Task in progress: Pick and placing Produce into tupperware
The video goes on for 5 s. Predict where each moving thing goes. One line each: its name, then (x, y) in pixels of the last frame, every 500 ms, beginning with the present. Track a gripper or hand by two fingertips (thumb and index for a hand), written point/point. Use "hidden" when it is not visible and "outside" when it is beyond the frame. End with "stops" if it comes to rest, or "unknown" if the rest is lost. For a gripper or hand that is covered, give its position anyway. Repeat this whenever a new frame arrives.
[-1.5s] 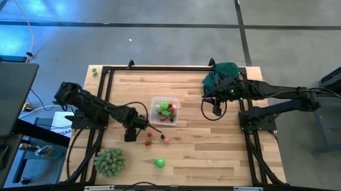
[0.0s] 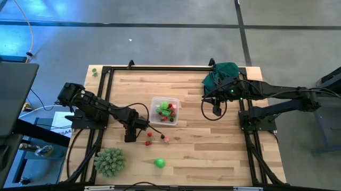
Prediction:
green pea pod: hidden hidden hidden hidden (152, 111) hidden hidden hidden hidden hidden (163, 112)
robot's left gripper: (132, 127)/(132, 131) (132, 127)/(132, 130) (135, 123)/(135, 126) (145, 111)/(145, 115) (155, 108)/(155, 111) (161, 112)/(160, 115) (159, 115)/(159, 118) (159, 116)/(158, 120) (159, 116)/(158, 120) (158, 114)/(157, 119) (154, 109)/(153, 114)

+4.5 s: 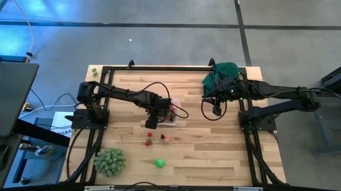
small red berry: (150, 134) (150, 134) hidden hidden hidden hidden hidden hidden hidden (155, 116) hidden
robot's left gripper: (158, 114)/(157, 119) (154, 109)/(153, 114) (146, 129)/(145, 133) (150, 132)/(149, 136) (151, 132)/(149, 136) (151, 133)/(150, 137) (151, 133)/(150, 137) (151, 134)/(150, 136) (152, 132)/(151, 134) (156, 115)/(155, 118) (161, 105)/(161, 108)

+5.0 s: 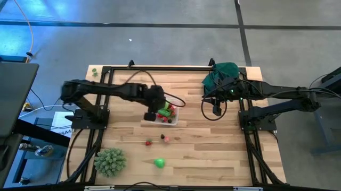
robot's left gripper: (161, 105)/(161, 108) (161, 110)/(160, 113) (161, 111)/(160, 114) (162, 110)/(161, 114) (159, 108)/(158, 113) (148, 121)/(147, 128) (140, 135)/(139, 142) (142, 141)/(142, 147) (146, 140)/(147, 145) (150, 144)/(151, 149) (152, 144)/(150, 150)

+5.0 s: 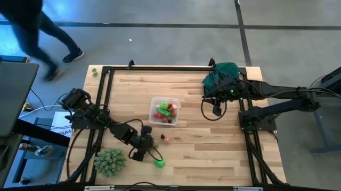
robot's left gripper: (152, 144)/(150, 150) (154, 144)/(151, 149) (156, 146)/(152, 151) (157, 147)/(153, 152) (157, 147)/(153, 152) (158, 147)/(155, 152) (158, 148)/(155, 151) (159, 149)/(157, 152) (162, 141)/(159, 144) (167, 115)/(164, 119) (162, 110)/(160, 114)

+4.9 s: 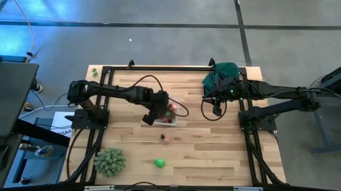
robot's left gripper: (164, 110)/(162, 114) (162, 111)/(160, 114) (162, 111)/(160, 115) (161, 110)/(159, 114) (161, 109)/(159, 114) (164, 108)/(162, 114) (167, 120)/(162, 125) (168, 137)/(163, 139) (170, 138)/(164, 141) stops

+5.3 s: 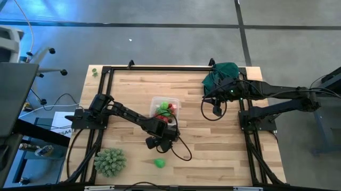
hand on the left: outside outside (6, 8)/(8, 4) (17, 5)/(19, 1) outside outside outside outside outside outside outside
hand on the right: outside outside (26, 48)/(28, 55) (52, 37)/(54, 44) (45, 41)/(48, 48) (39, 43)/(40, 50) (48, 38)/(49, 44) (62, 31)/(63, 36) (75, 25)/(78, 29) (83, 35)/(85, 39) (87, 51)/(88, 57)
robot's left gripper: (170, 140)/(163, 143) (169, 139)/(162, 143) (169, 140)/(162, 144) (168, 141)/(165, 143) (168, 141)/(165, 143) (170, 143)/(167, 146) (174, 141)/(170, 143) (177, 119)/(173, 121) (171, 110)/(168, 112) stops

